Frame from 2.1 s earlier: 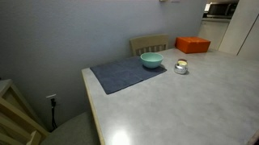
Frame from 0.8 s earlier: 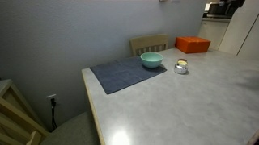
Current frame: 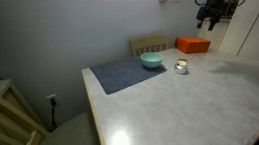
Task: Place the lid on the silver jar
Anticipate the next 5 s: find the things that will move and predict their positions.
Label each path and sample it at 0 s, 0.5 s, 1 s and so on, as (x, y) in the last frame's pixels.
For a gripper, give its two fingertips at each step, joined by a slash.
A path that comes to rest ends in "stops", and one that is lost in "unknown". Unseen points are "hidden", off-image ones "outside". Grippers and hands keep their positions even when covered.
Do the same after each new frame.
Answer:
gripper: (210, 31)/(199, 29) (198, 38)/(188, 36) (195, 49)/(185, 48) (191, 52)/(181, 53) (190, 53)/(180, 54) (188, 61)/(178, 62) (188, 60)/(178, 61) (187, 61)/(178, 62) (184, 61)/(178, 61) (182, 61)/(178, 61) (187, 62)/(178, 63)

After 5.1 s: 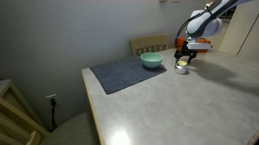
small round silver lid: (184, 63) (184, 63) (185, 61) (186, 59) (187, 56) (187, 57) (188, 57) (187, 59) (185, 62) (183, 62) (181, 63)
gripper: (188, 63)/(178, 63) (189, 64)/(179, 64) (189, 64)/(181, 64) (188, 64)/(180, 64) (191, 56)/(182, 58) (190, 53)/(181, 55) (190, 54)/(180, 56) (193, 58)/(184, 60) (188, 60)/(181, 62) (185, 60)/(179, 63) (184, 61)/(179, 63)

